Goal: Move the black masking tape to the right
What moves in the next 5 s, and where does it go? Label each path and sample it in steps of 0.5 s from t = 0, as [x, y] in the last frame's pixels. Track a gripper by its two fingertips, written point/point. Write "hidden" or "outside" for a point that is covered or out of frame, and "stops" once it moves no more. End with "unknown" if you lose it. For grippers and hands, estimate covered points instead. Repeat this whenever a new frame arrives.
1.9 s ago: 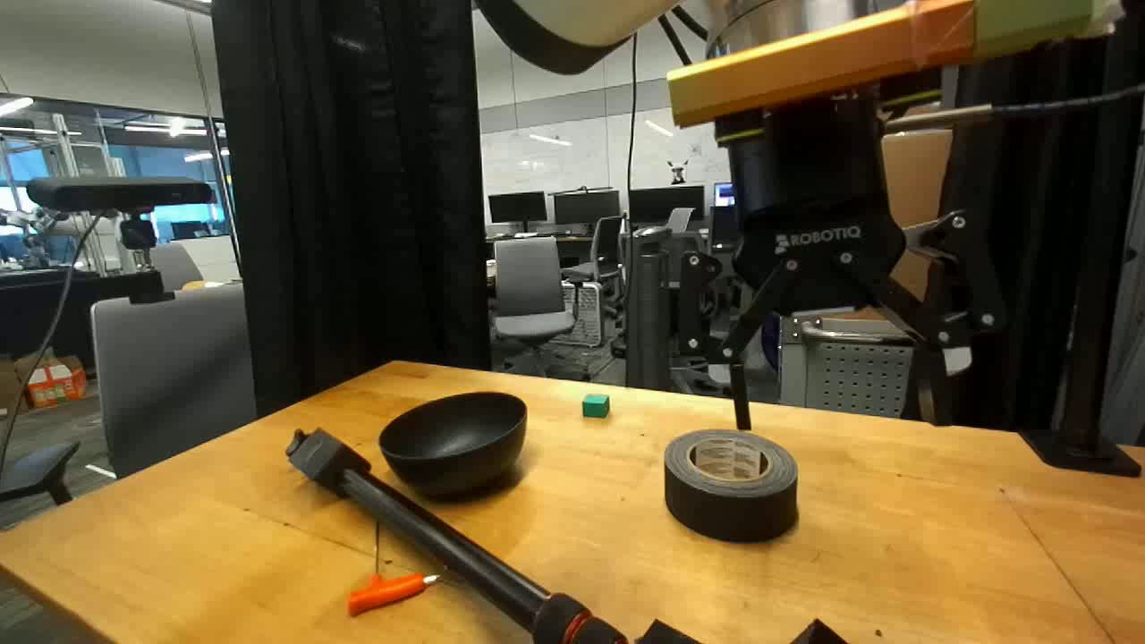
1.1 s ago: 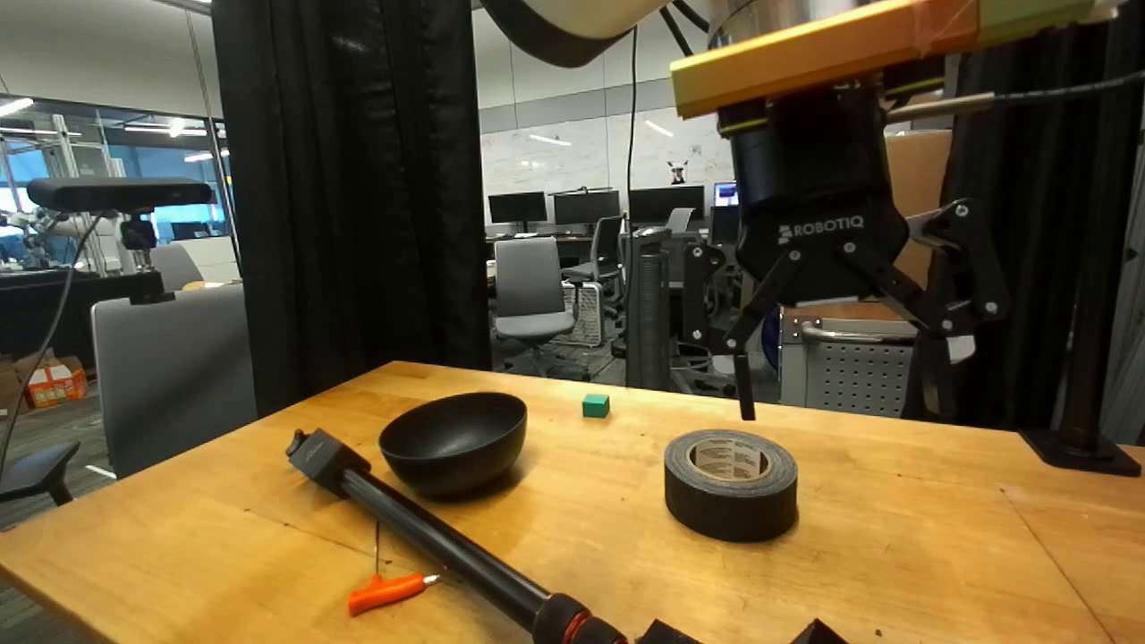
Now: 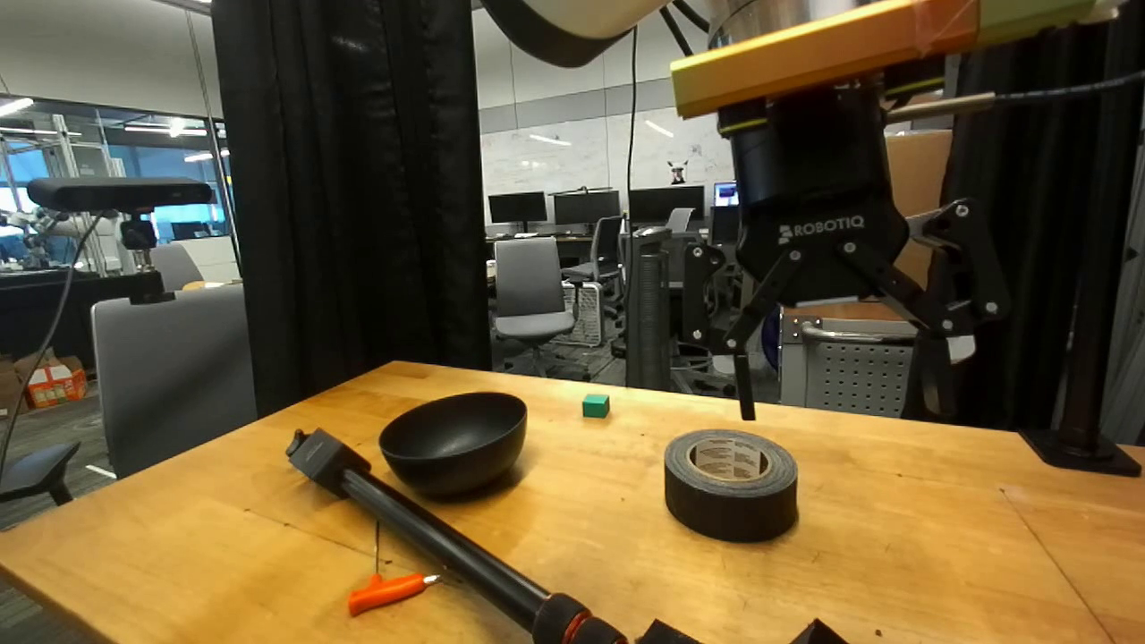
gripper: [938, 414]/[758, 421] [945, 405]/[769, 414] [959, 347]/[804, 366] [904, 329]/[782, 350] [875, 327]/[766, 339] [855, 322]/[751, 326] [855, 379]/[753, 377] [849, 446]/[750, 441] [864, 463]/[762, 461] [861, 481]/[758, 477] [849, 493]/[747, 487]

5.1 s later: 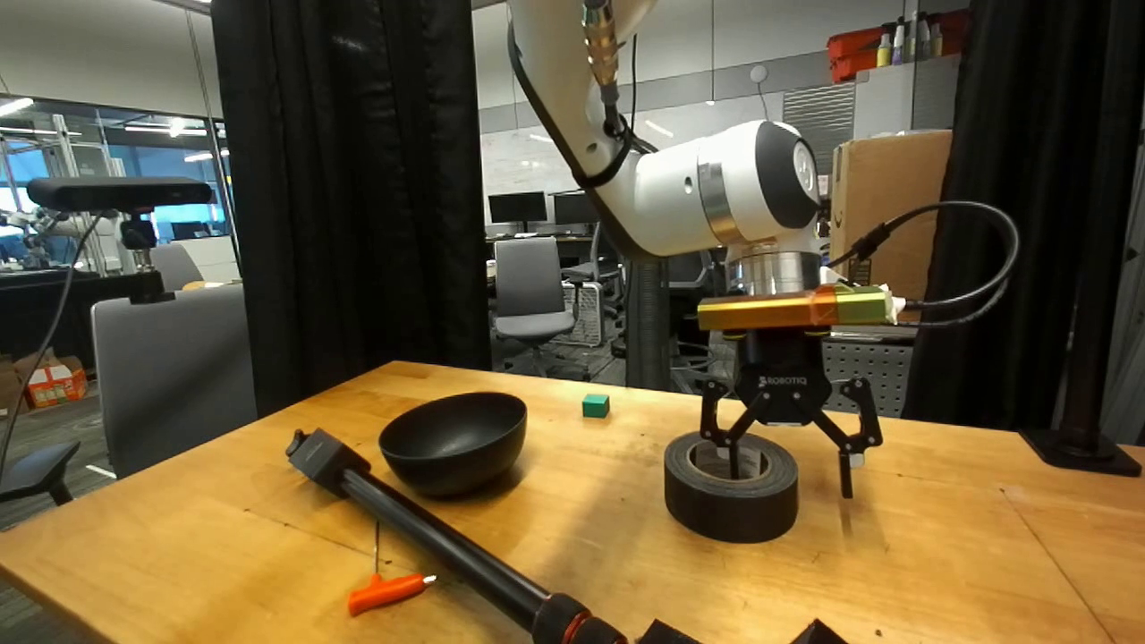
black tape roll: [730, 485] [738, 493] [735, 506] [774, 526] [835, 556] [899, 587] [938, 606] stops
gripper: [843, 498]/[741, 491] [816, 514]/[751, 509] [808, 518]/[771, 515] [824, 525]/[785, 521] [920, 575]/[871, 566] [1012, 630]/[952, 614] outside outside/[1001, 642] outside/[968, 641] stops

